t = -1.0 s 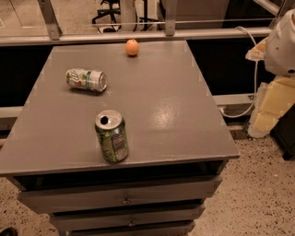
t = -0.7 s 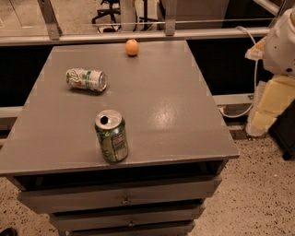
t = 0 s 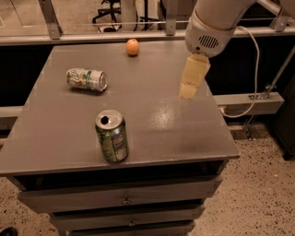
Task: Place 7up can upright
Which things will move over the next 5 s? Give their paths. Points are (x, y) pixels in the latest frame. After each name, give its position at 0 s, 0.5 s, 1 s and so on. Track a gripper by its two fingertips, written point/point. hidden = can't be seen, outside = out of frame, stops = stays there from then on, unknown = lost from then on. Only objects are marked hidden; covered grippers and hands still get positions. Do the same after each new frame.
white and green 7up can: (87, 80) (87, 80) (87, 80) (87, 80) (87, 80) (87, 80) (87, 80) (87, 80) (87, 80) (93, 73) (107, 63)
robot gripper with yellow fingers: (185, 102)/(193, 92) (175, 94)/(184, 85) (153, 81)/(164, 73) (118, 72)/(131, 64) (92, 72)/(107, 63) (75, 75)/(91, 65) (70, 83)/(85, 69) (69, 87)/(84, 71) (72, 91)/(86, 72) (79, 83)/(86, 71) (92, 69)/(99, 57)

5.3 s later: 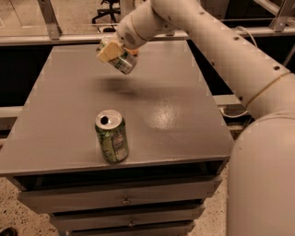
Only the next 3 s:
white and green 7up can: (117, 56) (142, 56) (162, 59) (169, 65) (173, 67) stops
robot gripper with yellow fingers: (101, 60)/(107, 48) (129, 58)/(131, 44) (149, 59)/(152, 44) (159, 63)/(162, 49) (164, 64)/(168, 52) (168, 70)/(175, 55) (176, 86)/(188, 59)

